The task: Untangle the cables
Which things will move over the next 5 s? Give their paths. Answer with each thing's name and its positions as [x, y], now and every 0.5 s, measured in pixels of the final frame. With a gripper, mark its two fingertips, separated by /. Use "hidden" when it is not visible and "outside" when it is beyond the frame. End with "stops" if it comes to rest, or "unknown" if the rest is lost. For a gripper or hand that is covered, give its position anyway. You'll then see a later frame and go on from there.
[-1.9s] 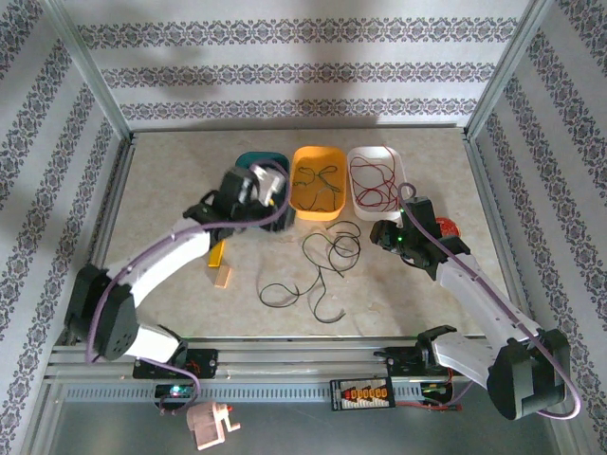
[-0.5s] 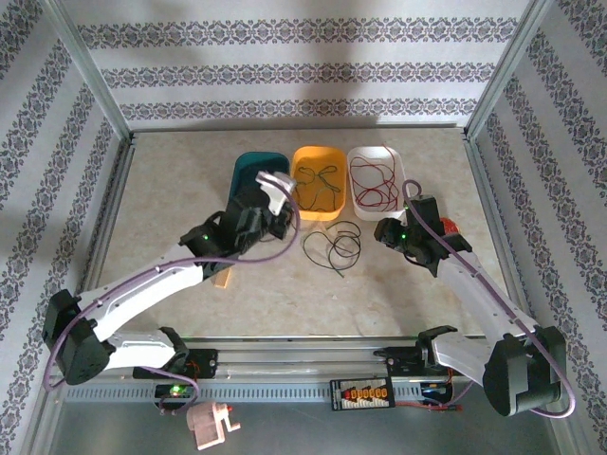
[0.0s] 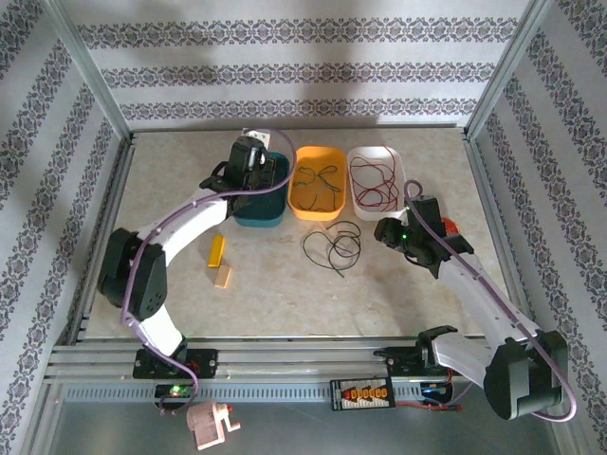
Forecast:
coiled black cable: [344, 241] [344, 241] [344, 241] [344, 241] [344, 241] [344, 242] [343, 242] [342, 243] [332, 240] [329, 226] [321, 206]
dark green cable: [329, 252] [329, 252] [329, 252] [329, 252] [329, 252] [330, 256] [332, 261] [334, 266] [331, 266] [328, 263] [320, 266]
robot's left gripper: [261, 158]/[262, 158] [256, 158]/[278, 161] [294, 195]/[319, 209] [326, 241]/[346, 256] [344, 227]/[358, 238] [346, 237]/[347, 238] [350, 230]/[350, 231] [344, 241]/[344, 241] [333, 238]/[333, 238] [331, 222]/[331, 222] [318, 197]/[318, 197]
robot's right gripper: [380, 230]/[393, 235] [380, 230]/[393, 236] [379, 233]/[392, 239] [378, 237]/[390, 242] [378, 237]/[391, 243] [379, 237]/[392, 243] [364, 249]/[376, 253] [361, 244]/[362, 244] [358, 238]/[364, 240] [353, 246]/[362, 249] [349, 252]/[358, 255]

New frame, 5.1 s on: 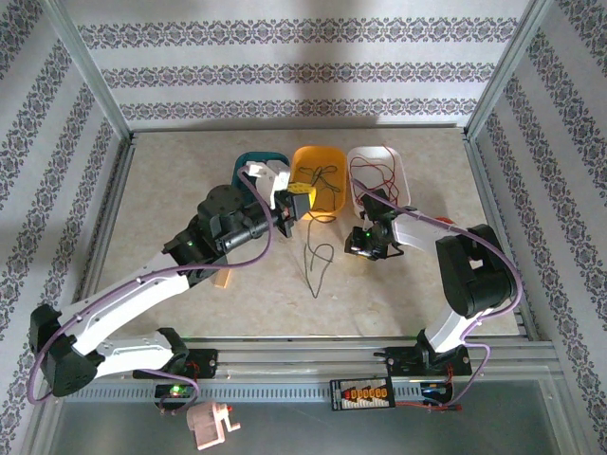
coiled black cable: [319, 202] [315, 201] [313, 201] [308, 197] [301, 192] [278, 182] [264, 181] stops
robot's left gripper: [313, 190]/[313, 190] [312, 189]/[312, 189] [312, 190]/[312, 190] [311, 189]/[311, 189] [299, 178]/[299, 178] [276, 148]/[276, 148] [250, 129]/[250, 129] [251, 159]/[270, 159] [290, 204]/[313, 217] [305, 271]/[319, 290] [306, 270]/[316, 283]
robot's right gripper: [349, 252]/[358, 255] [338, 249]/[347, 251] [324, 249]/[334, 250] [324, 257]/[336, 257] [336, 269]/[348, 268] [345, 259]/[358, 259] [351, 240]/[364, 241] [352, 241]/[366, 242] [356, 240]/[369, 242] [360, 239]/[373, 242] [361, 240]/[374, 242]

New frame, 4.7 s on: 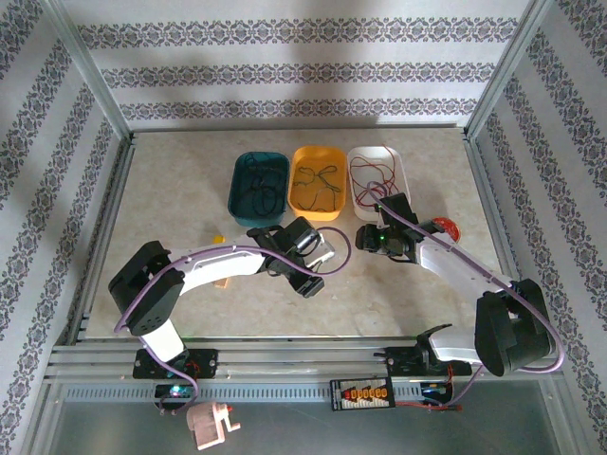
dark green cable: [309, 264] [314, 254] [320, 243] [281, 202] [258, 178] stops
robot's left gripper: [305, 272]/[317, 287] [309, 272]/[311, 274] [312, 237]/[312, 237] [264, 168]/[264, 168] [259, 182]/[259, 182] [256, 183]/[272, 182] [207, 189]/[240, 185] [149, 236]/[185, 225] [155, 234]/[188, 228] [168, 216]/[201, 213] [175, 215]/[208, 214]
robot's right gripper: [360, 240]/[374, 243] [361, 240]/[374, 242] [366, 240]/[380, 243] [366, 239]/[379, 243] [365, 240]/[378, 243] [365, 241]/[378, 244] [390, 232]/[404, 237] [398, 218]/[433, 225] [395, 209]/[430, 211] [403, 209]/[436, 212] [397, 208]/[429, 210]

